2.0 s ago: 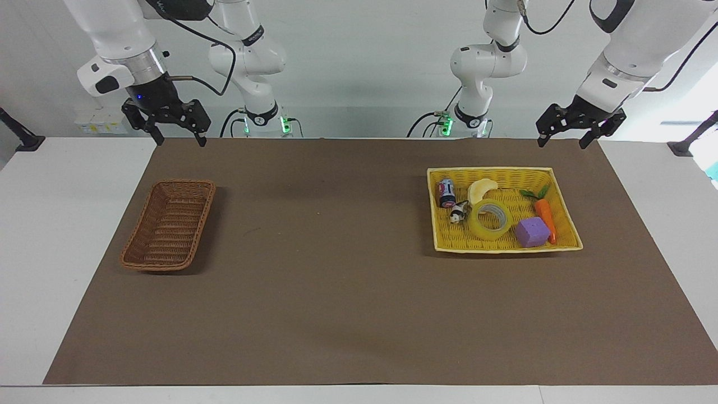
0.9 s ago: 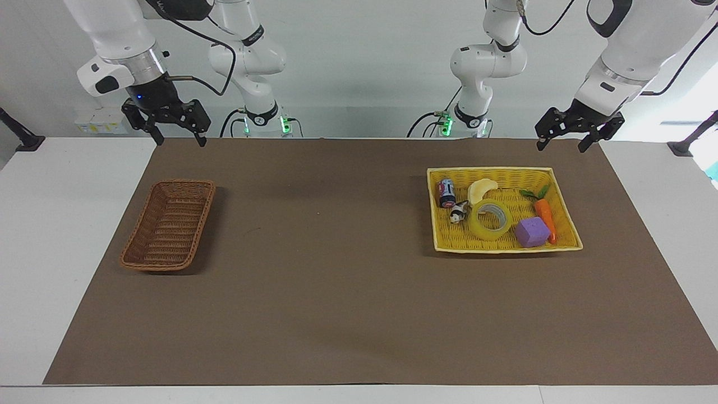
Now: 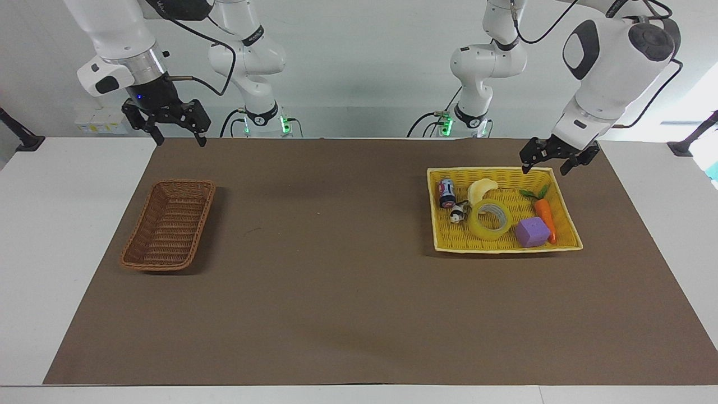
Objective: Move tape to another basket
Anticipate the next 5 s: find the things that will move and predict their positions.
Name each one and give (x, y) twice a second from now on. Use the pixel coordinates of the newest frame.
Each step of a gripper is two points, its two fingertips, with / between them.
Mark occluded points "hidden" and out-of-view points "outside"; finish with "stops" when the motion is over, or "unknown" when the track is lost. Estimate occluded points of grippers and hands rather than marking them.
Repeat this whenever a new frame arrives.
yellow tape roll: (489, 220) (489, 220) (489, 220) (488, 219) (488, 218) (494, 222) (491, 215) (452, 203) (385, 196) (343, 170) (330, 159)
robot's left gripper: (527, 171)/(562, 172) (517, 193)/(549, 192) (508, 208)/(538, 207) (499, 215)/(524, 213) (497, 219)/(503, 218) (506, 224)/(513, 224) (513, 218)/(521, 218) (467, 204)/(475, 206) (396, 206)/(403, 209) (354, 181)/(362, 184) (343, 168)/(351, 171)
robot's right gripper: (163, 142)/(202, 144) (163, 142)/(202, 144) (163, 142)/(202, 144) (163, 142)/(202, 144) (163, 142)/(202, 144) (163, 142)/(202, 144) (163, 142)/(202, 144) (163, 142)/(202, 144) (163, 142)/(202, 144) (171, 141)/(211, 142) (225, 140)/(263, 133)

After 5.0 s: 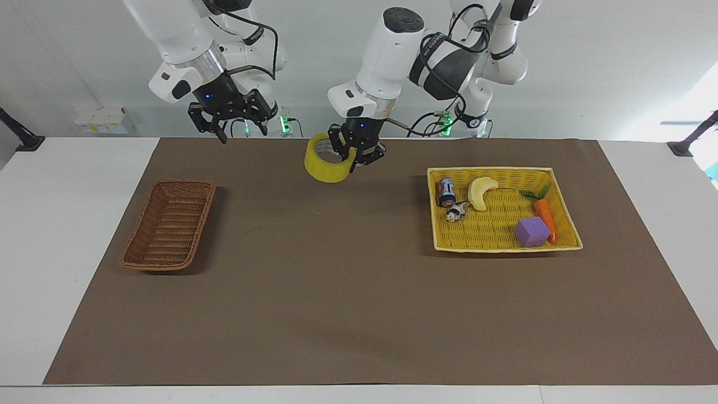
yellow tape roll: (330, 158) (320, 155) (311, 155) (301, 154) (293, 155) (257, 162) (214, 188) (189, 205) (178, 211) (175, 217) (173, 224)
robot's left gripper: (342, 167)/(350, 171) (334, 165)/(342, 169) (324, 166)/(332, 170) (313, 165)/(321, 169) (303, 166)/(311, 171) (319, 146)/(348, 162) (386, 169)/(420, 178) (457, 197)/(493, 200) (520, 202)/(558, 202) (539, 184)/(577, 184) (533, 183)/(571, 184)
robot's right gripper: (228, 140)/(265, 133) (254, 153)/(285, 136) (269, 159)/(295, 139) (271, 166)/(295, 146) (278, 161)/(291, 151) (251, 171)/(255, 169) (212, 195)/(213, 195) (172, 215)/(173, 215) (164, 215)/(166, 215) (172, 223)/(173, 223) (161, 224)/(177, 220)

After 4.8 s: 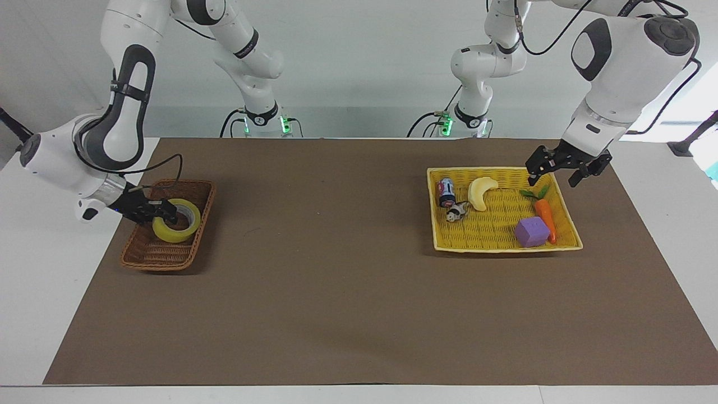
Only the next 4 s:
robot's left gripper: (533, 183)/(571, 184) (533, 182)/(571, 182) (541, 164)/(579, 164) (542, 160)/(579, 160) (541, 151)/(580, 151) stops
robot's right gripper: (168, 224)/(177, 222) (146, 224)/(172, 217) (138, 220)/(170, 212) (162, 200)/(199, 199) (206, 178)/(242, 182) (174, 136)/(211, 143) (176, 133)/(213, 140) (172, 134)/(212, 138) (168, 130)/(209, 132)

